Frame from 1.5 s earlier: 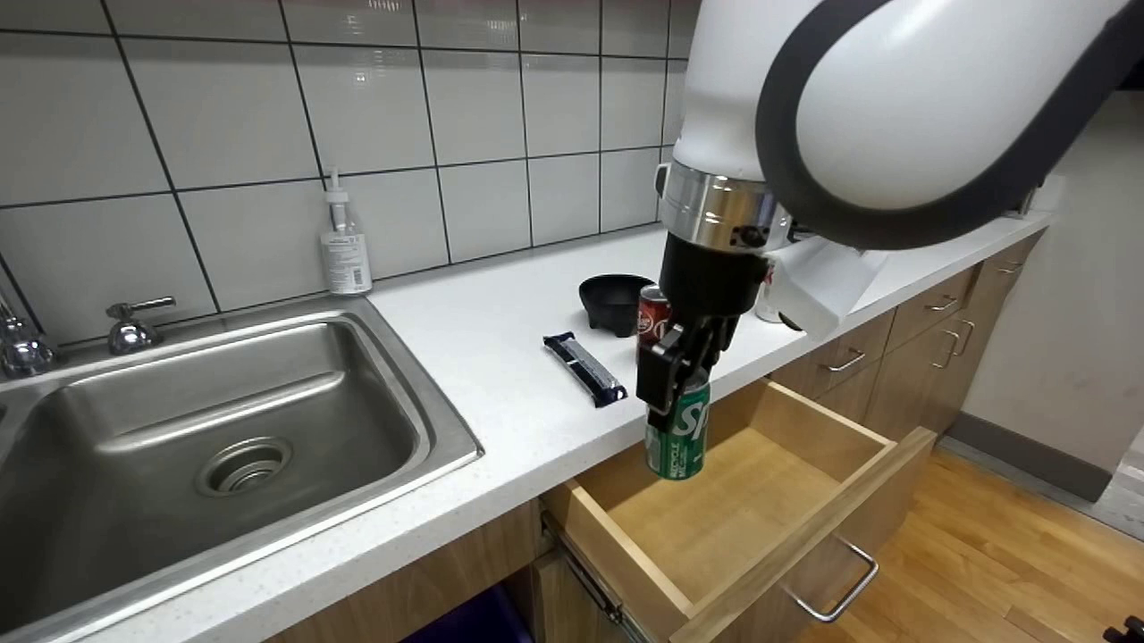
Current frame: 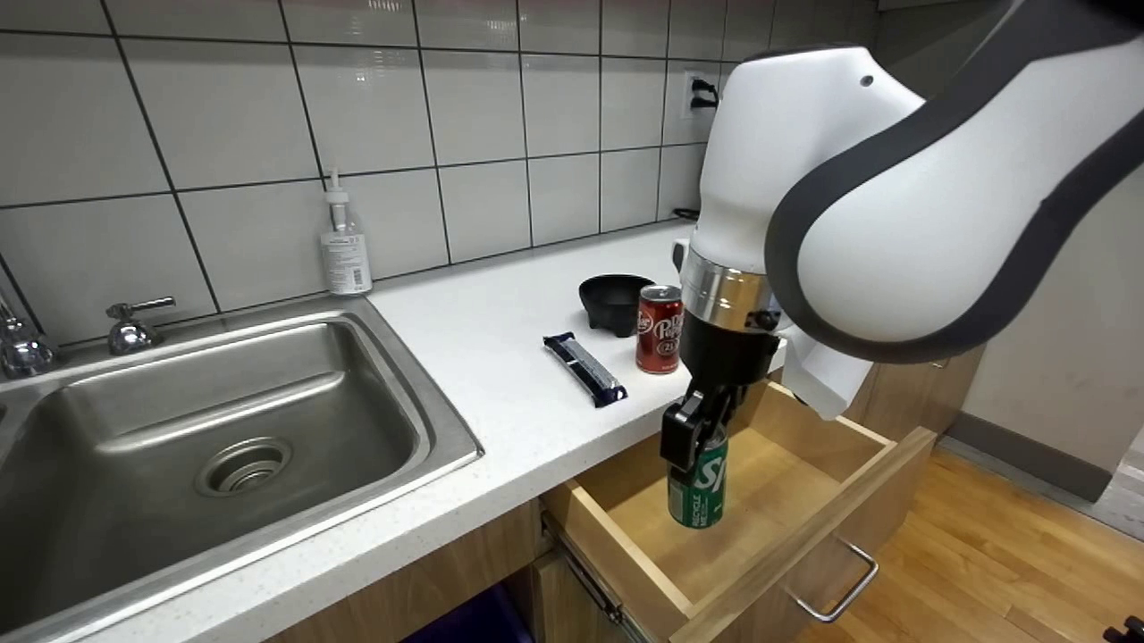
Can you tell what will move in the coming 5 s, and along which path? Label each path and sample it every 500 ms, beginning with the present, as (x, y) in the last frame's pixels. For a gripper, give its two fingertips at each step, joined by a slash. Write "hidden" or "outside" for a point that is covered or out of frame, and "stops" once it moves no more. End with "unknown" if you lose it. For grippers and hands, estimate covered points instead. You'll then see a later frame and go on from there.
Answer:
green Sprite can: (697, 475) (690, 496) (682, 517) (679, 533) (683, 539) stops
gripper: (706, 442)/(682, 477) (683, 449)/(659, 483) (679, 478)/(656, 515) (687, 494)/(665, 532) (690, 491)/(662, 542) (686, 470)/(653, 526) (681, 430)/(645, 483) (686, 395)/(647, 445) (688, 389)/(649, 439) (686, 386)/(646, 435) (684, 352)/(636, 391)

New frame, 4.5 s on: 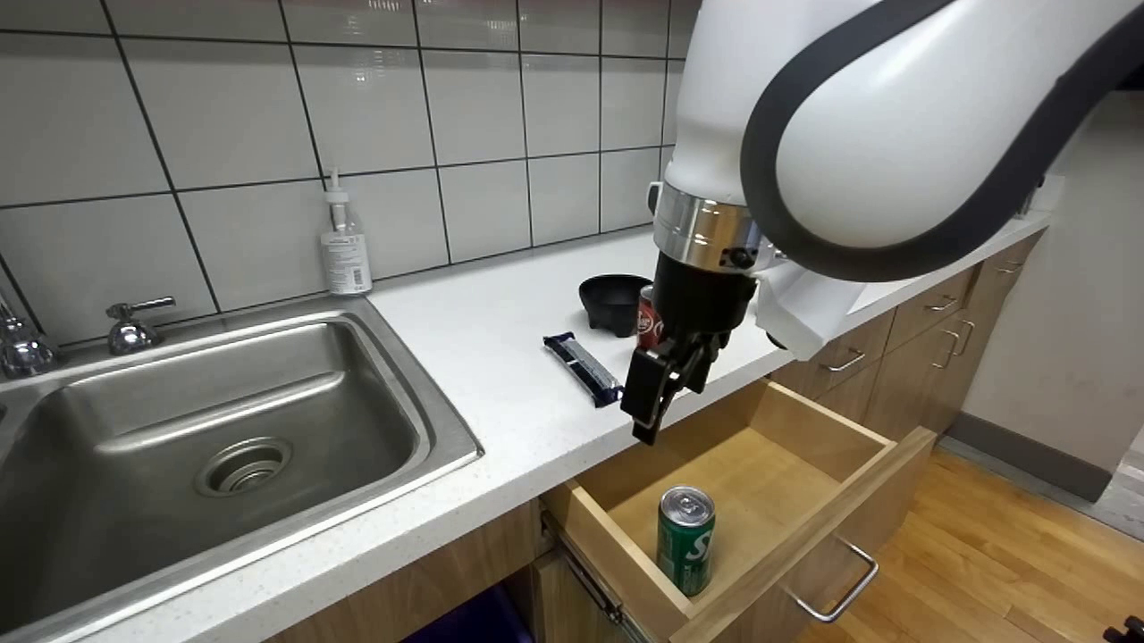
gripper: (687, 387)/(646, 436) (684, 354)/(637, 394) (695, 318)/(642, 345) (713, 300)/(654, 321) (720, 291)/(662, 309) (705, 297)/(647, 313) (699, 300)/(643, 315) (692, 303)/(636, 316) (678, 311)/(642, 320) (678, 312)/(641, 320) (692, 308)/(654, 317)

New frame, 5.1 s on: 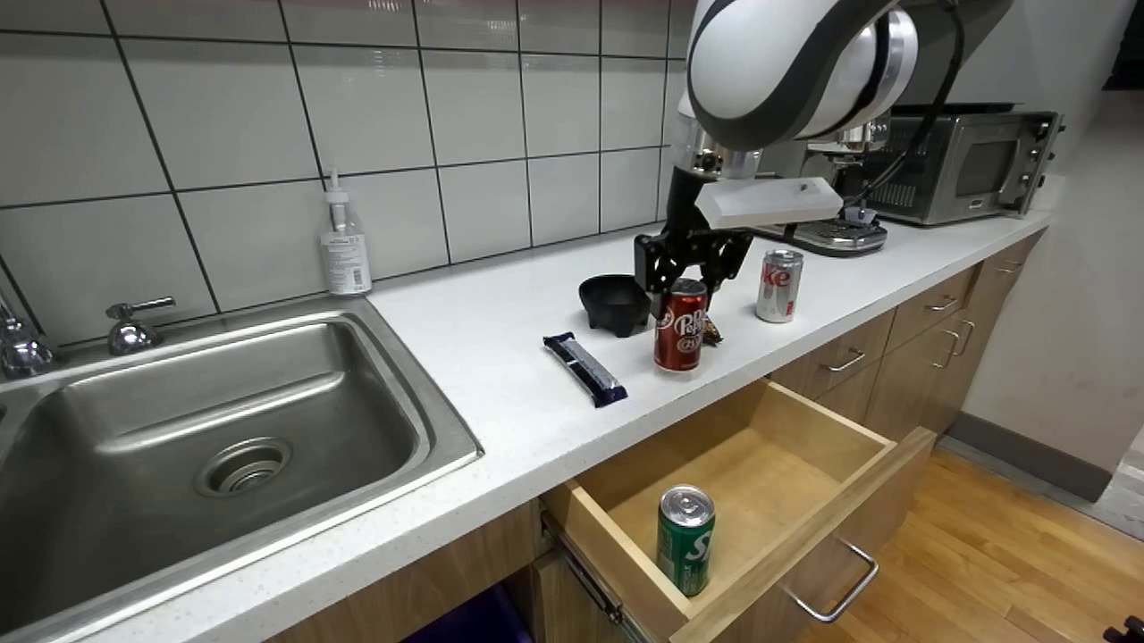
red Dr Pepper can: (681, 325) (711, 340) (723, 362) (733, 385) (744, 407) (745, 433) (745, 455) (745, 479) (744, 493) stops
gripper: (698, 307)/(660, 316) (728, 320)/(689, 329) (752, 348)/(712, 359) (757, 369)/(717, 381) (760, 385)/(719, 398) (761, 409)/(720, 423) (762, 432)/(722, 448) (764, 458)/(724, 475) (759, 468)/(719, 485) (759, 467)/(719, 484) (765, 454)/(706, 478)

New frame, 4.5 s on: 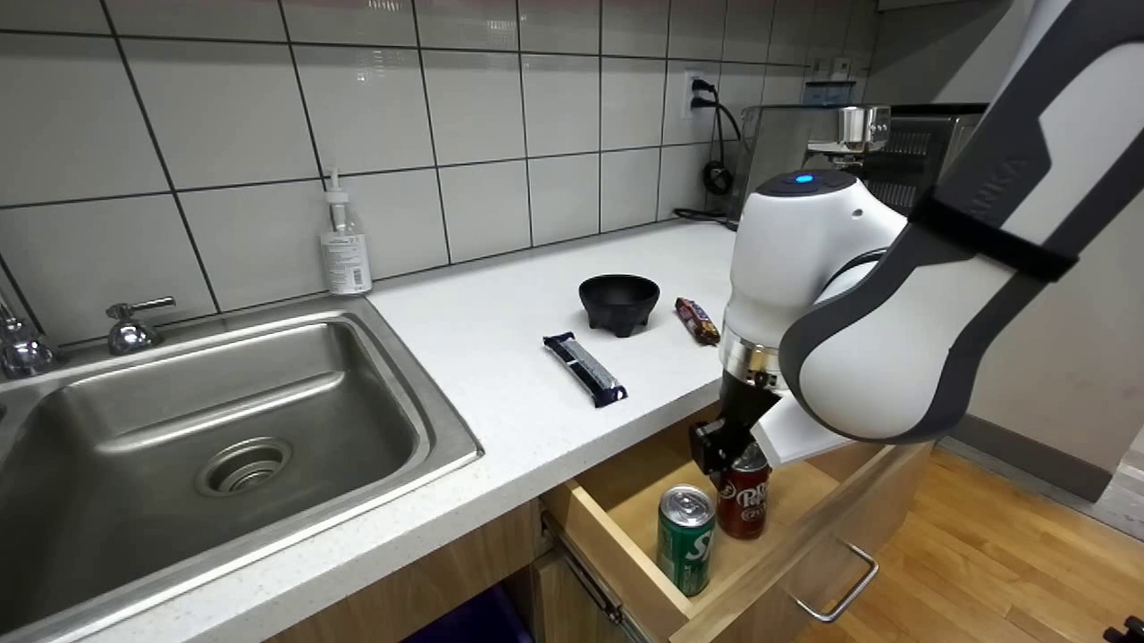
gripper: (759, 467)/(719, 484) (765, 455)/(707, 479) (759, 443)/(699, 467) (749, 418)/(686, 439) (752, 389)/(687, 406) (772, 344)/(704, 349) (798, 312)/(729, 308) (800, 301)/(732, 297) (799, 303)/(731, 299) (796, 288)/(726, 277) (807, 269)/(737, 256)

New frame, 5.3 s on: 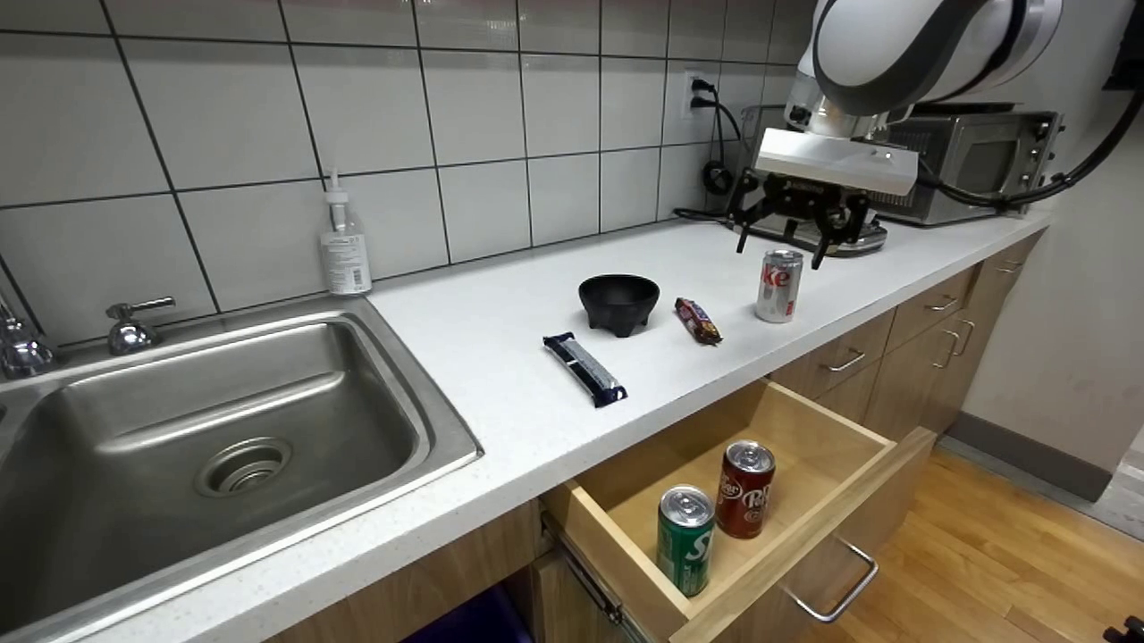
gripper: (813, 264)/(744, 251) (821, 260)/(753, 249) (830, 263)/(763, 256) (824, 267)/(760, 262) (810, 272)/(749, 268) (812, 274)/(751, 271) (814, 276)/(754, 273) (803, 278)/(763, 276) (801, 275)/(762, 273) (801, 264)/(762, 261) (802, 259)/(762, 256)

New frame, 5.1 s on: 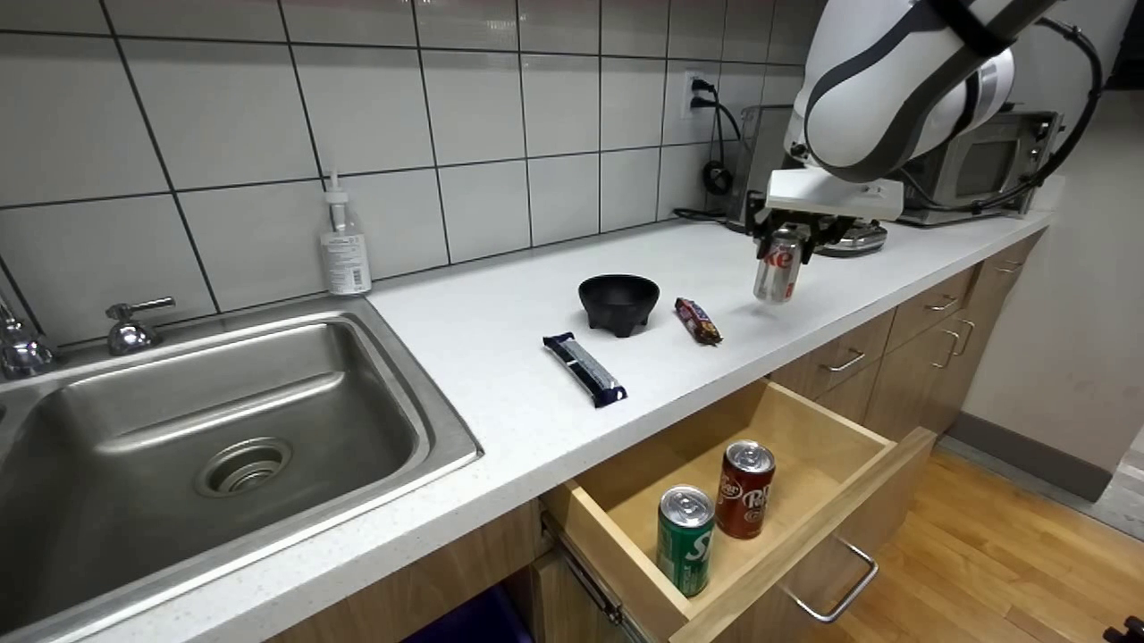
silver Diet Coke can: (778, 266) (787, 270) (799, 282) (791, 304) (793, 329) (794, 352) (791, 367) (786, 383) (774, 400) (768, 413) (763, 427)
gripper: (804, 258)/(763, 256) (815, 262)/(772, 261) (826, 271)/(782, 270) (817, 291)/(772, 293) (817, 318)/(773, 323) (817, 336)/(775, 343) (813, 350)/(773, 360) (808, 368)/(768, 379) (794, 383)/(754, 393) (785, 392)/(746, 402) (782, 405)/(743, 414)

